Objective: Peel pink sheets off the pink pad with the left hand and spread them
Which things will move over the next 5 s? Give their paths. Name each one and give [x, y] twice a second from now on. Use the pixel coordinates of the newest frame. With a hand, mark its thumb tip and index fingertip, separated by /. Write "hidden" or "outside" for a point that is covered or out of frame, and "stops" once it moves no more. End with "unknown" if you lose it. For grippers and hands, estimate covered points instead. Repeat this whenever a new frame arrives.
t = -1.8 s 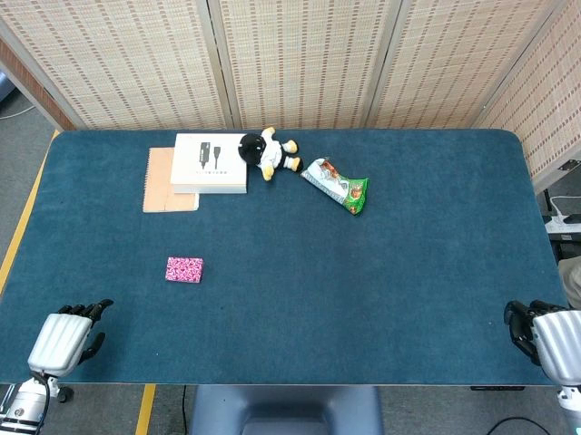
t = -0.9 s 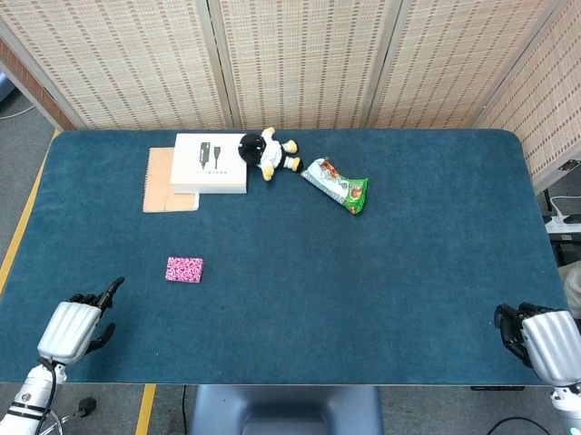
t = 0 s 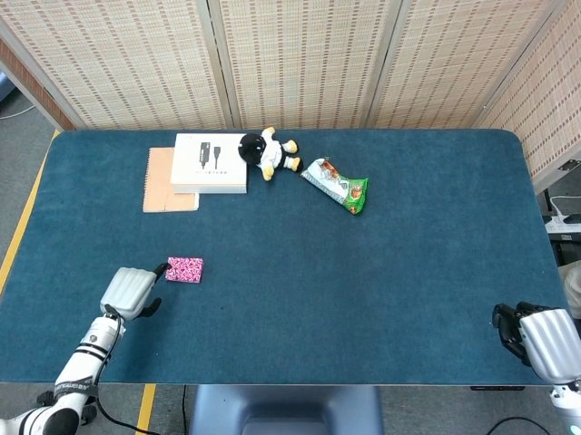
pink patterned sheet: [184, 269] [184, 269] [184, 269] [184, 269] [184, 270] [187, 271] [187, 271] [188, 271] [183, 271] [158, 271] [131, 274]
left robot hand: [160, 300]/[171, 266] [178, 291]/[181, 253] [188, 288]/[189, 254] [184, 287]/[184, 254] [181, 285]/[181, 256] [184, 285]/[184, 256] [185, 286]/[187, 255] [186, 286]/[188, 255] [182, 287]/[183, 256] [157, 288]/[158, 256] [131, 289]/[131, 256]

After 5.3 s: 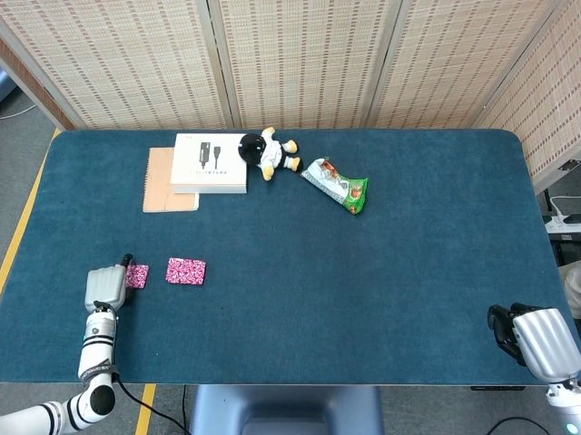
pink patterned sheet: [186, 271] [186, 271] [186, 271] [186, 271] [187, 272] [186, 273] [164, 281] [133, 297] [118, 309] stops
left robot hand: [130, 291]/[130, 256] [162, 293]/[164, 255] [189, 291]/[194, 256] [187, 288]/[192, 255] [188, 288]/[192, 257] [187, 289]/[190, 258] [166, 297]/[169, 265] [135, 313]/[136, 282] [120, 324]/[120, 293] [120, 325]/[120, 294] [120, 321]/[123, 290]

